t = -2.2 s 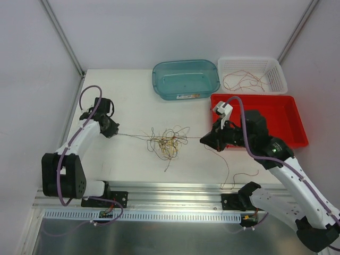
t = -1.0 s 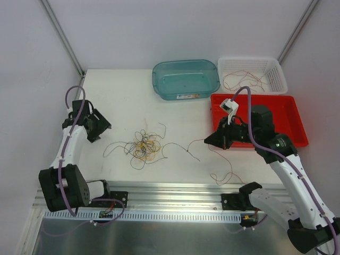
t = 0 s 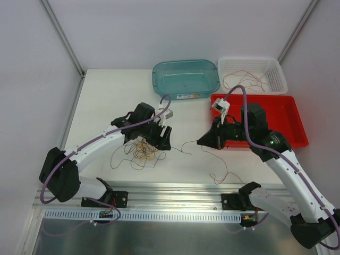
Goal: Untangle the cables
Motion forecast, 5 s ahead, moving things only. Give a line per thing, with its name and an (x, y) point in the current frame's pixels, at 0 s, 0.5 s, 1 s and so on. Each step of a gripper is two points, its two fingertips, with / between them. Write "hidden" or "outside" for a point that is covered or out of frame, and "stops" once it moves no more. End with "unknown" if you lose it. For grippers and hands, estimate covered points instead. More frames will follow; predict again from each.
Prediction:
red cable: (216, 164) (217, 164) (219, 167) (204, 162) (187, 155) (179, 152) (181, 154) (183, 156) (187, 148) (191, 114) (219, 51)
robot's left gripper: (162, 142)/(171, 148) (156, 140)/(156, 141) (126, 135)/(133, 135) (113, 134)/(132, 133) (111, 133)/(130, 131) (115, 136)/(133, 135) stops
robot's right gripper: (198, 142)/(198, 142) (200, 142)/(200, 142) (202, 146)/(202, 146) (176, 103)/(176, 103) (179, 118)/(179, 118) (185, 149)/(190, 147) (176, 146)/(192, 142) (169, 139)/(187, 137) (175, 144)/(175, 144) (193, 96)/(193, 96) (235, 41)/(235, 41)

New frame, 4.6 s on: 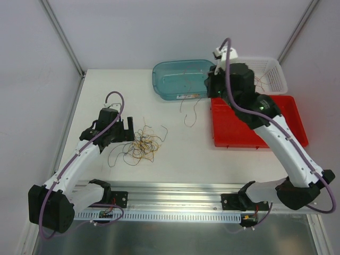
red cable: (191, 101) (226, 39) (237, 36) (241, 55) (245, 75) (246, 82) stops
yellow cable: (144, 146) (144, 146) (144, 146) (145, 146) (145, 146) (146, 146) (146, 146) (146, 146) (146, 146) (145, 148) (147, 133)
yellow cable: (144, 147) (144, 147) (144, 147) (145, 147) (145, 147) (146, 147) (146, 147) (146, 147) (146, 147) (146, 149) (159, 140)
yellow cable: (144, 147) (144, 147) (144, 147) (145, 147) (145, 147) (146, 147) (146, 147) (146, 147) (146, 147) (146, 150) (159, 141)
tangle of black cables: (139, 147) (139, 147) (139, 147) (140, 147) (140, 147) (140, 147) (140, 147) (140, 147) (141, 148) (142, 150) (161, 144)
robot's left gripper: (115, 137)/(134, 135) (115, 137)/(134, 136) (115, 139)/(134, 138) (116, 141)/(134, 140) (116, 141)/(134, 141) (116, 141)/(134, 140) (116, 137)/(135, 136) (128, 138)/(145, 140) (137, 143)/(138, 143) (141, 138)/(142, 138) (127, 104)/(128, 104)
robot's right gripper: (206, 81)/(206, 81) (239, 35)/(239, 35) (250, 26)/(250, 26) (253, 64)/(253, 64) (272, 78)/(272, 78) (267, 74)/(275, 81) (243, 61)/(261, 66) (193, 126)/(208, 122) (169, 147)/(182, 140) (144, 144)/(151, 142) (172, 150)/(172, 150)

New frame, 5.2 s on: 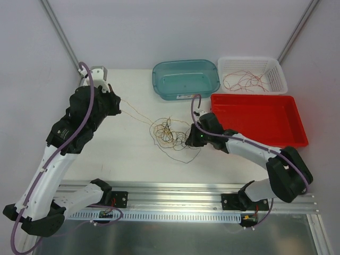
yellow cable: (149, 122) (149, 134) (148, 136) (136, 123) (86, 89) (123, 114) (150, 142) (161, 147) (172, 148) (202, 137) (232, 126)
yellow cable: (167, 133) (167, 139) (163, 138) (164, 134) (183, 129) stops
yellow cable: (167, 134) (167, 140) (163, 140) (164, 136) (183, 131) (185, 133) stops
tangle of black cables: (174, 140) (168, 140) (162, 138) (165, 136) (184, 133) stops
robot's left gripper: (119, 98)/(120, 98) (129, 117)/(129, 117) (133, 124)/(134, 124) (114, 107)/(114, 107) (67, 81)/(68, 81) (108, 99)/(109, 99) (146, 126)/(147, 126) (157, 129)/(157, 129) (153, 123)/(157, 127) (129, 113)/(147, 121) (114, 126)/(135, 129)
robot's right gripper: (186, 143)/(186, 143) (186, 142)/(194, 140) (156, 140)/(167, 134) (174, 142)/(174, 142) (191, 141)/(191, 141) (179, 132)/(188, 129) (169, 131)/(177, 124) (155, 138)/(160, 128) (160, 137)/(160, 137) (204, 112)/(204, 112) (255, 101)/(255, 101)

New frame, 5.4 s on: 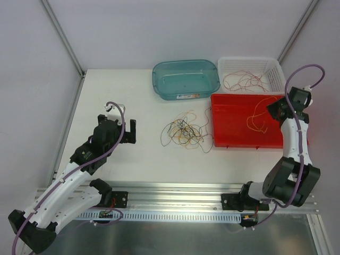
yellow cable: (186, 129) (186, 129) (185, 130) (175, 137) (164, 143) (167, 139) (169, 129) (172, 119) (198, 117) (233, 116) (244, 110)
yellow cable: (185, 134) (185, 134) (184, 135) (175, 139) (163, 146) (162, 146) (158, 144) (154, 143) (149, 142) (144, 142) (141, 142)
tangle of black cables: (186, 133) (186, 133) (185, 133) (176, 138) (167, 145) (166, 146) (161, 146) (157, 146) (151, 146) (145, 146) (142, 146)
robot's left gripper: (114, 125)/(135, 129) (118, 127)/(138, 131) (122, 129)/(141, 134) (123, 129)/(142, 135) (130, 134)/(149, 134) (145, 144)/(160, 139) (148, 147)/(161, 142) (151, 147)/(153, 146) (134, 144)/(137, 142) (129, 145)/(134, 142) (121, 137)/(135, 131)
robot's right gripper: (268, 107)/(269, 109) (257, 101)/(270, 113) (192, 125)/(208, 124) (162, 152)/(174, 148) (173, 132)/(188, 127) (170, 128)/(179, 121) (167, 130)/(167, 130) (176, 111)/(176, 111) (209, 90)/(209, 90) (252, 81)/(252, 81) (264, 81)/(264, 81)

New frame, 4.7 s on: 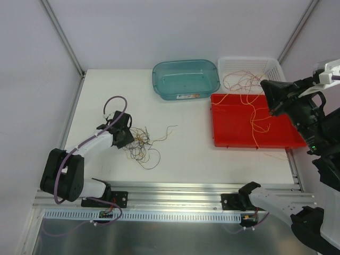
yellow cable: (249, 116) (240, 105) (245, 117) (248, 122) (253, 125) (257, 128) stops
yellow cable: (141, 142) (140, 142) (140, 142) (140, 142) (140, 142) (141, 142) (151, 142) (151, 144) (150, 145) (150, 147) (148, 148)
tangle of black cables: (142, 146) (141, 146) (141, 146) (141, 146) (141, 146) (142, 146) (150, 149) (152, 147) (154, 147) (156, 148) (159, 149)
robot's left gripper: (125, 144)/(131, 141) (118, 128)/(135, 121) (107, 130)/(127, 128) (107, 132)/(127, 131) (112, 134)/(131, 134) (122, 141)/(139, 138) (148, 150)/(161, 149) (139, 136)/(153, 133) (121, 148)/(131, 142) (130, 149)/(137, 146) (132, 139)/(132, 139)
robot's right gripper: (264, 79)/(264, 79) (262, 82)/(262, 82) (261, 88)/(261, 88) (254, 107)/(267, 113) (231, 101)/(246, 107) (206, 120)/(220, 120) (188, 135)/(202, 131) (179, 143)/(192, 138) (156, 147)/(167, 140) (151, 149)/(160, 143) (161, 149)/(161, 149)

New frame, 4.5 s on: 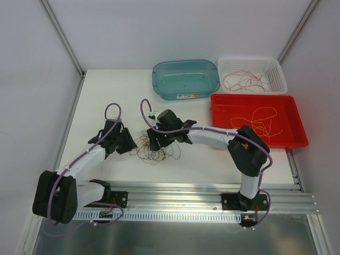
yellow cable: (150, 147) (148, 148) (143, 130) (134, 113) (136, 122) (147, 135) (154, 139) (154, 139) (154, 139) (153, 140) (148, 136)
tangle of black cables: (156, 148) (159, 149) (170, 145) (178, 142) (183, 141) (185, 142) stops
robot's left gripper: (131, 148)/(136, 146) (130, 135)/(130, 134) (95, 92)/(96, 92) (59, 62)/(60, 62) (52, 67)/(53, 67) (99, 123)/(100, 123) (109, 133)/(126, 131) (137, 135)/(151, 139) (143, 144)/(147, 145) (142, 147)/(143, 147) (129, 131)/(130, 131)
robot's right gripper: (151, 149)/(160, 144) (165, 150)/(165, 150) (183, 144)/(183, 144) (182, 142)/(182, 142) (189, 144)/(192, 144) (188, 141)/(197, 139) (190, 139)/(201, 136) (189, 141)/(206, 135) (189, 145)/(206, 139) (180, 139)/(197, 136) (179, 139)/(193, 138)

